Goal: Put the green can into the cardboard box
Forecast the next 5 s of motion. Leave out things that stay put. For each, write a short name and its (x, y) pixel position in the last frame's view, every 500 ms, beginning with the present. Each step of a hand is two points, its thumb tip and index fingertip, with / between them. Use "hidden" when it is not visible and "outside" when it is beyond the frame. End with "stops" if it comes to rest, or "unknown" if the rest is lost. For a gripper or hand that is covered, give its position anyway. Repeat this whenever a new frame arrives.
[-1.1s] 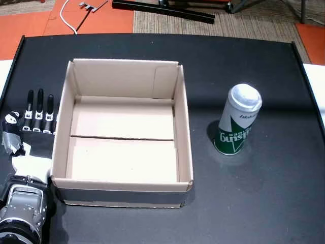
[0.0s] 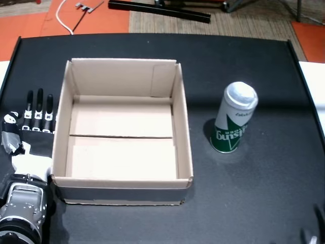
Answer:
green and silver can: (238, 119) (238, 119) (238, 119) (238, 119) (238, 119) (238, 119) (238, 119) (238, 118) (239, 116) (241, 115) (246, 116)
left robot hand: (18, 115)/(30, 91) (22, 109)/(35, 85) (22, 110)/(35, 86) (22, 109)/(35, 86) (23, 109)/(36, 86) (23, 108)/(36, 86) (23, 109)/(36, 86) (20, 110)/(33, 86) (17, 111)/(31, 87) (15, 111)/(29, 87) (14, 110)/(29, 86)
right robot hand: outside (293, 122)/(324, 84) (276, 89)/(310, 40) (257, 90)/(285, 48) (238, 90)/(259, 56) (227, 94)/(246, 64) (220, 99)/(240, 70) (219, 105)/(234, 80) (219, 111)/(227, 90) (219, 116)/(223, 98) (224, 116)/(229, 100)

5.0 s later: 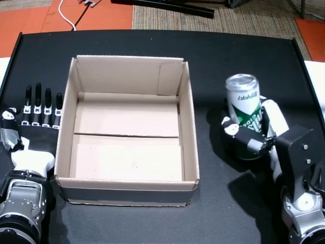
green and silver can: (246, 116) hidden hidden hidden hidden (120, 78) (116, 87) (112, 96) (109, 106) stops
open cardboard box: (127, 132) (127, 132) (127, 132) (133, 131) (134, 131) (136, 130) stops
left robot hand: (14, 110)/(29, 86) (18, 109)/(31, 84) (21, 107)/(34, 84) (25, 106)/(37, 81) (25, 106)/(38, 81) (26, 107)/(39, 81) (27, 107)/(39, 81) (28, 106)/(40, 81) (28, 106)/(40, 81) (29, 106)/(41, 80) (27, 109)/(40, 84)
right robot hand: (224, 116)/(229, 100) outside outside outside (66, 3)/(81, 0) (109, 103)/(103, 57) (106, 110)/(103, 60) (103, 117)/(102, 63) (100, 124)/(102, 66) outside outside

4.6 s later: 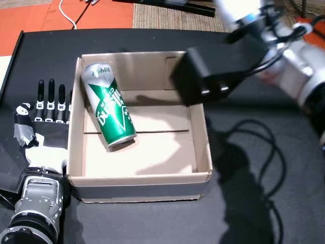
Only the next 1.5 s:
open cardboard box: (139, 129) (136, 129) (133, 128) (131, 128)
left robot hand: (29, 106)/(41, 80) (27, 109)/(39, 85) (25, 113)/(37, 89) (23, 115)/(36, 91)

